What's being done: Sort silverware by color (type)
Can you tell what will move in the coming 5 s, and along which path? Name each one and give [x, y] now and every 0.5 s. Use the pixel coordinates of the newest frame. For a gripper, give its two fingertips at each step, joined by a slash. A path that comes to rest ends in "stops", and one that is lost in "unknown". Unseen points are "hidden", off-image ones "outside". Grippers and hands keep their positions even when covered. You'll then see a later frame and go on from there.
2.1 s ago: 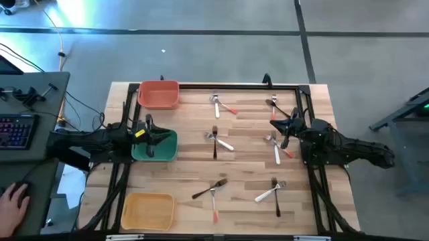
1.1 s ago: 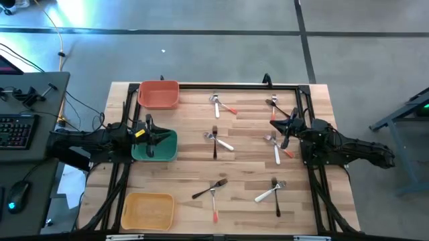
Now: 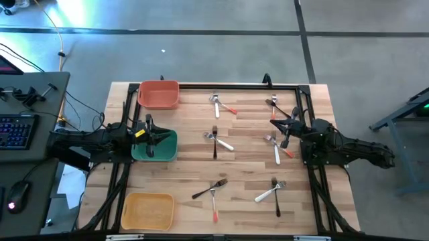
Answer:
white-handled fork: [219, 142] [219, 142] [219, 142] [219, 142] [219, 142] [219, 142] [219, 142] [219, 142] [219, 142] [219, 142] [204, 148]
robot's right gripper: [270, 121]/[270, 121] [273, 118]/[273, 118] [260, 135]/[260, 135] [243, 147]/[243, 147] [225, 148]/[225, 148] [204, 147]/[204, 147] [211, 146]/[212, 143] [216, 141]/[218, 136] [219, 143]/[221, 138] [220, 142]/[220, 141] [208, 151]/[209, 150]

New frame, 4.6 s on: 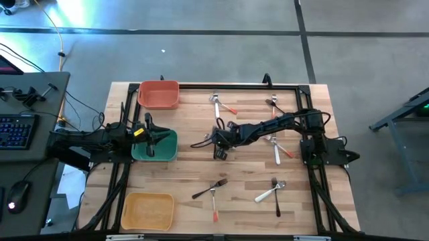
white-handled fork: [219, 142] [200, 149] [181, 156] [171, 155] [168, 145] [167, 141] [167, 143] [166, 143] [166, 143] hidden hidden
robot's left gripper: [170, 130]/[171, 133] [169, 128]/[169, 131] [168, 127]/[168, 130] [167, 139]/[166, 144] [165, 140]/[161, 150] [166, 139]/[162, 150] [169, 140]/[166, 149] [169, 143]/[169, 144] [170, 144]/[170, 145] [164, 135]/[164, 135] [158, 142]/[158, 142]
robot's right gripper: [219, 143]/[219, 142] [204, 154]/[205, 153] [182, 161]/[183, 160] [172, 156]/[172, 155] [167, 146]/[168, 145] [167, 144]/[168, 143] [167, 146]/[167, 145] [167, 147]/[167, 144] [174, 148]/[175, 144] [181, 153]/[181, 153] [192, 163]/[192, 163]

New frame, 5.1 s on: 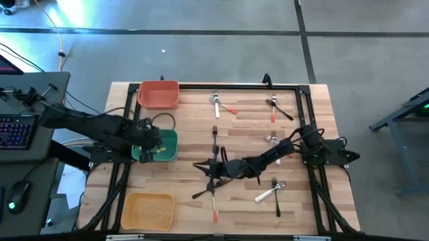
robot's left gripper: [158, 143]/[158, 143] [157, 143]/[157, 144] [159, 143]/[159, 144] [160, 145]/[160, 146] [159, 146]/[159, 147] [158, 145]/[159, 147] [162, 141]/[162, 142] [159, 140]/[159, 140] [177, 157]/[177, 157] [192, 186]/[192, 187] [204, 190]/[203, 197]
robot's right gripper: [193, 166]/[193, 166] [196, 176]/[196, 176] [196, 176]/[196, 176] [196, 177]/[196, 177] [196, 177]/[196, 177] [196, 177]/[196, 177] [196, 177]/[196, 177] [195, 177]/[195, 177] [206, 167]/[206, 167] [213, 169]/[213, 169] [215, 167]/[215, 167]

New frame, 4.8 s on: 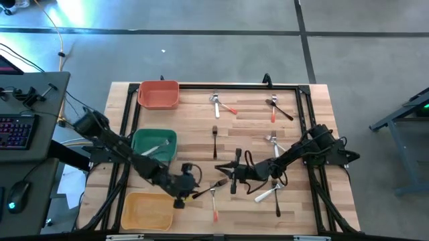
dark metal fork: [210, 189] [210, 189] [210, 189] [210, 189] [208, 190] [198, 177] hidden hidden hidden hidden [162, 100]
robot's left gripper: [200, 188]/[199, 193] [208, 190]/[207, 199] [208, 184]/[208, 193] [206, 186]/[206, 191] [204, 189]/[204, 189] [197, 175]/[197, 175] [183, 138]/[183, 138] [164, 104]/[164, 104] [160, 95]/[160, 95] [157, 95]/[157, 95] [154, 95]/[154, 95]

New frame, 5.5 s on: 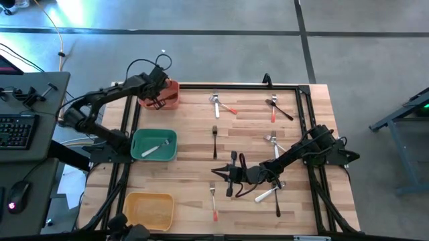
robot's left gripper: [154, 92]/[154, 92] [170, 101]/[170, 101] [174, 125]/[174, 125] [177, 140]/[177, 140] [176, 144]/[176, 144] stops
robot's right gripper: [211, 171]/[211, 171] [213, 167]/[213, 167] [235, 154]/[235, 154] [253, 152]/[257, 148] [270, 147]/[274, 143] [272, 145]/[277, 141] [269, 143]/[274, 138] [269, 143]/[273, 139] [270, 143]/[271, 142] [266, 139]/[266, 139] [270, 143]/[272, 141]

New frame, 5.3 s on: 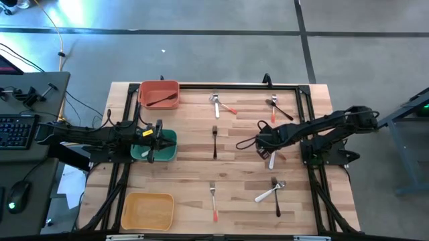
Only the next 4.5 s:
red-handled fork: [273, 148] [273, 148] hidden hidden hidden hidden hidden hidden [179, 197] [178, 198]
robot's left gripper: [176, 144]/[176, 144] [176, 144]/[176, 144] [176, 144]/[176, 144] [177, 143]/[177, 144] [177, 137]/[177, 137] [176, 142]/[176, 142] [177, 143]/[176, 143] [177, 143]/[177, 143] [173, 162]/[172, 162] [179, 168]/[175, 175]
robot's right gripper: [268, 145]/[272, 142] [264, 141]/[267, 139] [266, 142]/[266, 142] [254, 136]/[254, 136] [231, 143]/[231, 143] [198, 174]/[198, 174] [168, 189]/[168, 189] [164, 193]/[164, 193] stops

